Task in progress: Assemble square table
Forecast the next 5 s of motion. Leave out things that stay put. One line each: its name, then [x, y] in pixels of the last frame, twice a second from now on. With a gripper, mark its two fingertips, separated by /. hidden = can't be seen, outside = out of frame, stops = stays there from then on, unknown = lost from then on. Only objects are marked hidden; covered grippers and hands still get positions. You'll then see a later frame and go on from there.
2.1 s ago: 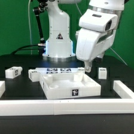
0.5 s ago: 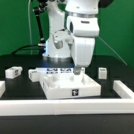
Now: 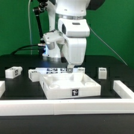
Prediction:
white square tabletop: [69, 85] [69, 85] [69, 85] [69, 85] [69, 85] [69, 86] [70, 86] [75, 87] [87, 88] [92, 89] [93, 90]
gripper: [69, 71]/[63, 63] [68, 72]/[63, 67] [67, 73]/[62, 68] [67, 76]/[62, 71] [67, 83]/[63, 76] [65, 80]/[64, 78] [65, 80]/[65, 79] [71, 80]/[71, 79] [86, 82]/[85, 81] [91, 84]/[91, 83] [90, 84]/[90, 84]

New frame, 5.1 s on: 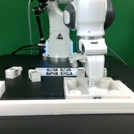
gripper: [91, 85]/[90, 83] [91, 84]/[88, 78] [92, 73]/[92, 68] [93, 72]/[94, 68] [95, 71]/[105, 67] [93, 71]/[108, 68] [93, 70]/[111, 68] [94, 70]/[112, 68] [93, 69]/[111, 68] [94, 69]/[111, 68] [94, 72]/[111, 70]

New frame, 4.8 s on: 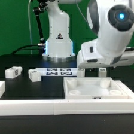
white table leg with tags: [103, 73] [103, 73] [103, 73] [103, 73] [102, 69] [102, 63] [103, 57] [104, 58] [105, 59] [105, 62] [107, 62]
gripper: [94, 70]/[111, 69] [95, 73]/[111, 71] [96, 74]/[109, 73] [99, 74]/[107, 74] [99, 70]/[107, 69] [98, 62]/[106, 61] [99, 57]/[107, 56] [100, 56]/[108, 55] [100, 53]/[110, 52] [101, 54]/[110, 52] [103, 54]/[112, 53]

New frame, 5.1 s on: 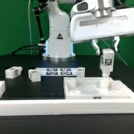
white table leg with tags: [107, 62] [111, 64] [114, 65] [117, 67] [118, 71] [119, 76] [118, 79] stops
gripper: [103, 54]/[112, 53] [109, 54]/[119, 52] [110, 57]/[120, 56] [111, 57]/[121, 56] [112, 61]/[122, 59] [115, 67]/[124, 66] [114, 70]/[123, 69] [113, 69]/[122, 68] [107, 70]/[128, 68] [107, 65]/[128, 63] [107, 70]/[128, 67]

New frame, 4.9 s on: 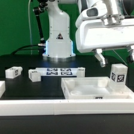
gripper: [108, 67]/[129, 64] [110, 72]/[131, 67] [110, 73]/[131, 67] [110, 73]/[131, 66] [105, 73]/[127, 67] [112, 72]/[122, 70] [112, 72]/[122, 70] [111, 72]/[122, 71] [111, 71]/[122, 72] [114, 71]/[122, 73] [117, 70]/[124, 73]

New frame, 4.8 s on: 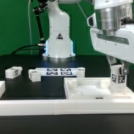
gripper: [116, 71]/[123, 73] [114, 69]/[128, 75] [110, 71]/[133, 73] [109, 72]/outside [110, 74]/[133, 69] [113, 74]/[128, 70] [115, 73]/[125, 71] [113, 73]/[124, 71] [112, 72]/[123, 72] [115, 71]/[124, 72] [115, 71]/[125, 72]

